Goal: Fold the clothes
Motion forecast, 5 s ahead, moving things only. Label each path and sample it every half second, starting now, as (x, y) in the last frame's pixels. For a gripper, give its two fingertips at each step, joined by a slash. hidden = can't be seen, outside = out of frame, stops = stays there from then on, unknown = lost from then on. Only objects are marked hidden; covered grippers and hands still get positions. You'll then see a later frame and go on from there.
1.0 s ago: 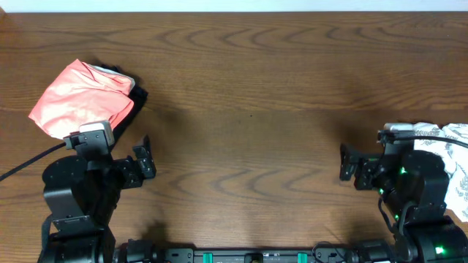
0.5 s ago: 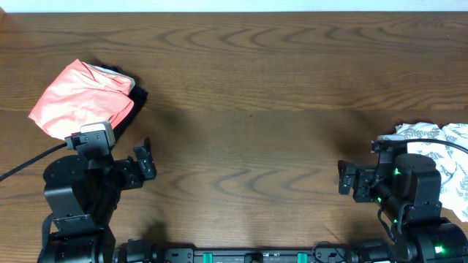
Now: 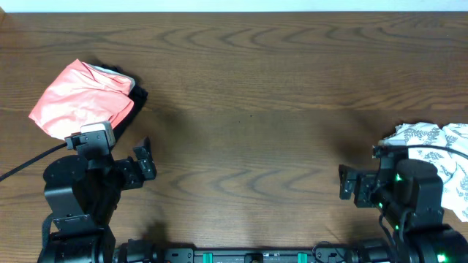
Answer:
robot's left gripper: (105, 144)/(148, 139) (105, 144)/(148, 139) (105, 144)/(148, 138) (105, 144)/(148, 139) (105, 144)/(148, 139) (105, 144)/(148, 139) (105, 145)/(148, 139) (112, 155)/(154, 152) (108, 139)/(152, 139) (125, 146)/(164, 147) (126, 147)/(164, 148)
robot's right gripper: (340, 167)/(382, 167) (344, 168)/(388, 163) (337, 147)/(381, 140) (345, 146)/(387, 145) stops

